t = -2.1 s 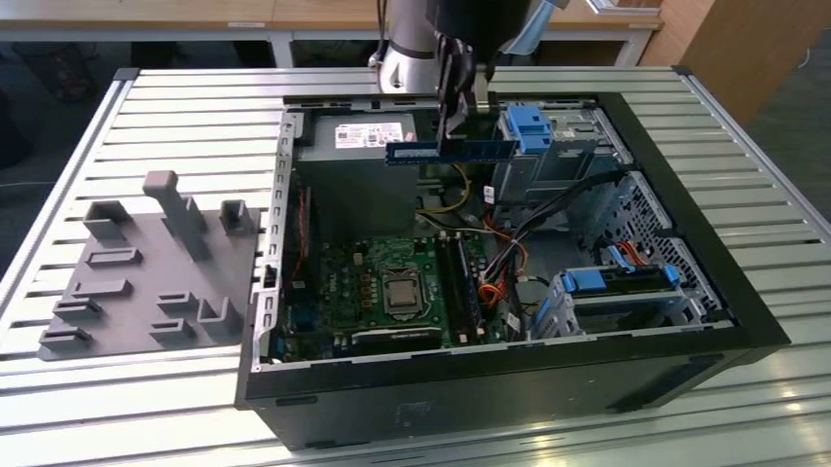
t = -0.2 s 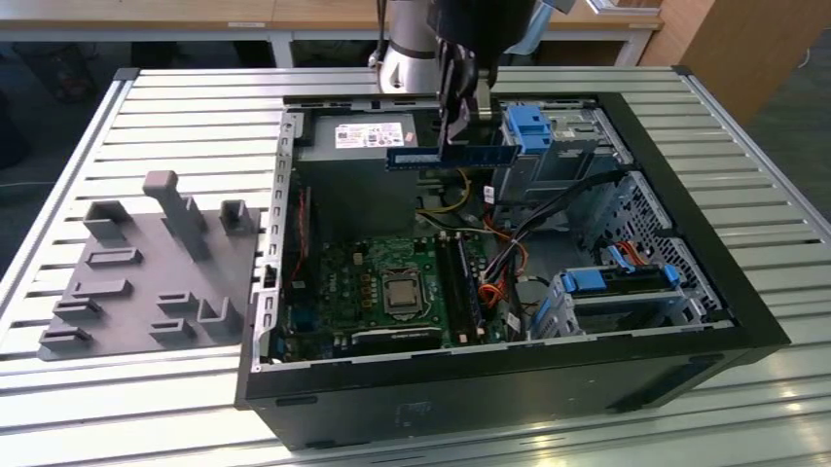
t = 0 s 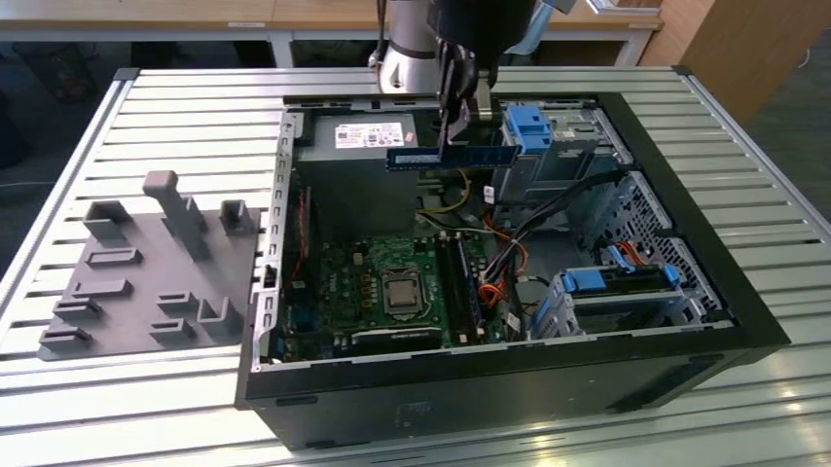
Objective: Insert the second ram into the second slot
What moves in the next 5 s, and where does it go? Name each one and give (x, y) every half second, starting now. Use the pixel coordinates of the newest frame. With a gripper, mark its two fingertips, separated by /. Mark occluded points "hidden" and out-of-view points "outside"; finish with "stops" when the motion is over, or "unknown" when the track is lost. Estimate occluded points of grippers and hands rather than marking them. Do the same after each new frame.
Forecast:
blue RAM stick: (453, 157) (453, 158) (454, 159) (454, 161) (454, 162) (456, 166) (457, 172) (458, 174) stops
gripper: (448, 168)/(449, 170) (448, 169)/(449, 171) (449, 170)/(449, 172) (449, 171)/(449, 174) (449, 172)/(450, 174) (450, 178)/(451, 180) (452, 185)/(453, 188) stops

